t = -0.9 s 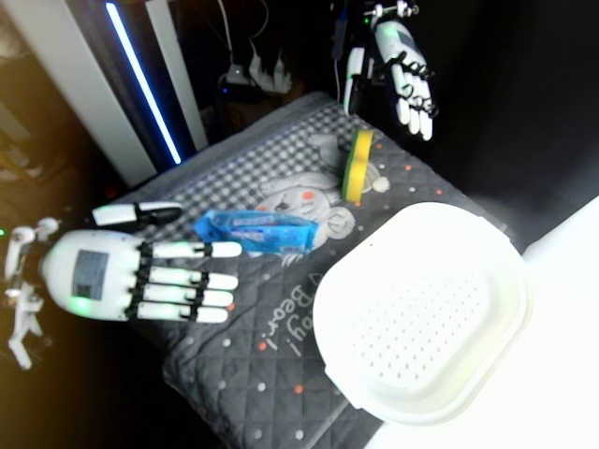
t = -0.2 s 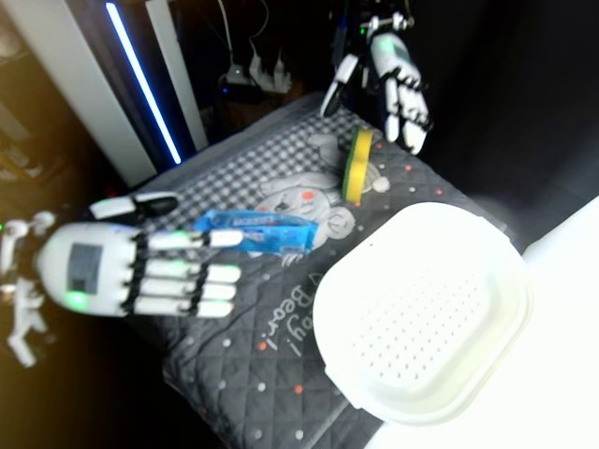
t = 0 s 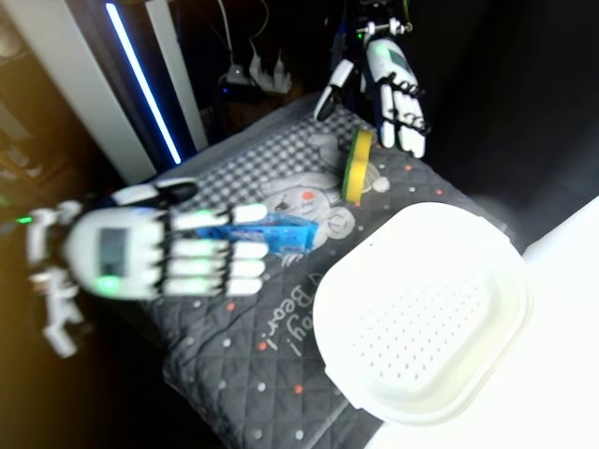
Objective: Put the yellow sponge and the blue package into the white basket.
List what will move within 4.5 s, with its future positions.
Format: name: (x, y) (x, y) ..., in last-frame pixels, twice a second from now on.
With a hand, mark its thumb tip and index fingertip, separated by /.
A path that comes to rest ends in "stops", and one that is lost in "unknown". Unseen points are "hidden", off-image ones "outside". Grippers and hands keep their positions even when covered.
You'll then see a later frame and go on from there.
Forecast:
yellow sponge: (358, 166) (358, 166) (353, 165) (369, 128) (417, 134) (450, 179) (459, 230) (414, 243) (413, 255) (413, 255)
blue wipes package: (256, 232) (256, 232) (253, 240) (257, 233) (332, 240) (399, 274) (428, 320) (423, 327) stops
left robot hand: (196, 187)/(265, 211) (213, 199)/(283, 234) (225, 234)/(281, 248) (239, 229)/(281, 238) (317, 238)/(363, 250) (377, 247)/(450, 278) (396, 250)/(504, 307) (290, 224)/(344, 262) (184, 179)/(239, 198) (142, 155)/(182, 197)
right robot hand: (317, 118)/(387, 146) (325, 154)/(379, 189) (340, 154)/(358, 195) (362, 119)/(374, 161) (404, 120)/(424, 173) (423, 169)/(475, 228) (419, 232)/(510, 291) (372, 174)/(453, 217) (321, 71)/(388, 73) (328, 61)/(412, 64)

